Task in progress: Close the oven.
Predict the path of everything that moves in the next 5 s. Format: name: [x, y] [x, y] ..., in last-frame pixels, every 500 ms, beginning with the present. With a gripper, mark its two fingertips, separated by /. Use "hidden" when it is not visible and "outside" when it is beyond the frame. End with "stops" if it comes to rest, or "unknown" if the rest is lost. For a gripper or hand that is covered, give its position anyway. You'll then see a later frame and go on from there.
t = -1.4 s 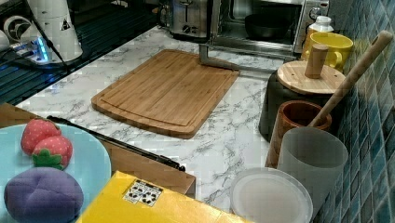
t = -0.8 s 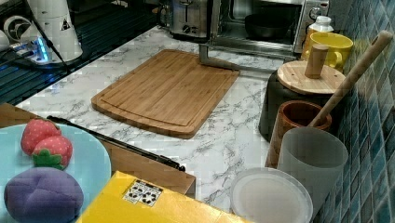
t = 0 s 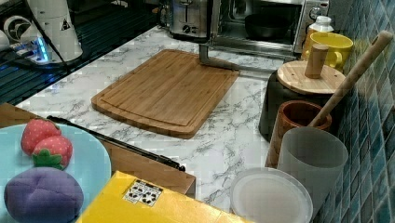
glass toaster oven door: [248, 54] [248, 54] [248, 54] [248, 54] [248, 54] [248, 54] [248, 50] [248, 47] [250, 40] [253, 32] [254, 27]
robot gripper: outside outside [243, 56]/[248, 57] [240, 57]/[244, 58] [235, 59]/[239, 60] [230, 59]/[235, 61] [231, 57]/[236, 58] [231, 55]/[236, 56] [241, 39]/[246, 40] [254, 19]/[258, 20] [262, 7]/[265, 8]

